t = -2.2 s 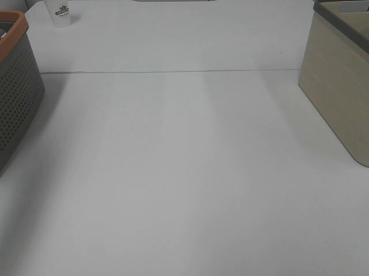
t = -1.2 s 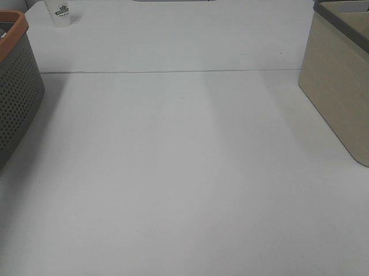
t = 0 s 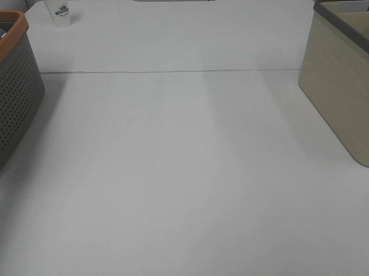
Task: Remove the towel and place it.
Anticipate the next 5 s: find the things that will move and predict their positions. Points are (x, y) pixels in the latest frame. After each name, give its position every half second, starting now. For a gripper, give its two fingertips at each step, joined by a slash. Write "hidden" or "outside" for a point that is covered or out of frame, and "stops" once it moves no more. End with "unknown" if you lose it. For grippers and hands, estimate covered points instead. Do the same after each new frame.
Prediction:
dark gray towel: hidden hidden hidden (7, 19) (63, 23) (101, 36) (132, 52) (157, 64) (164, 68) (166, 68) (161, 66)
right gripper: outside outside outside outside outside outside outside (258, 61)/(277, 45) (215, 104)/(229, 88) (194, 111)/(207, 97) (179, 105)/(198, 93)

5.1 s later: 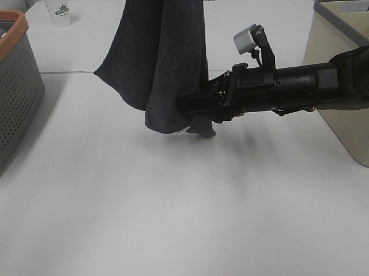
dark gray towel: (160, 66) (160, 67) (159, 68) (160, 57) (183, 55) (185, 58) (178, 50) (193, 43) (187, 84) (183, 111) (181, 122)
left gripper: outside outside outside outside outside outside outside (115, 10)/(115, 7) (108, 85)/(109, 81) (104, 132)/(104, 128) (107, 139)/(107, 135)
right gripper: (176, 104)/(197, 92) (179, 108)/(195, 97) (189, 117)/(191, 113) (230, 75)/(231, 71) (283, 13)/(285, 9) outside outside (270, 33)/(267, 29) (260, 101)/(258, 98) (254, 148)/(252, 144) (252, 165)/(249, 161)

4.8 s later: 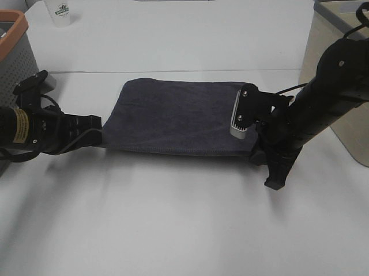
dark gray towel: (182, 118) (181, 128) (180, 135) stops
left gripper: (103, 140)/(103, 136) (115, 138)/(114, 132) (120, 118)/(119, 111) (112, 72)/(111, 65) outside outside outside outside outside outside outside
right gripper: (253, 160)/(250, 157) (251, 173)/(248, 168) (250, 162)/(246, 156) (254, 114)/(248, 108) outside outside outside outside outside outside outside

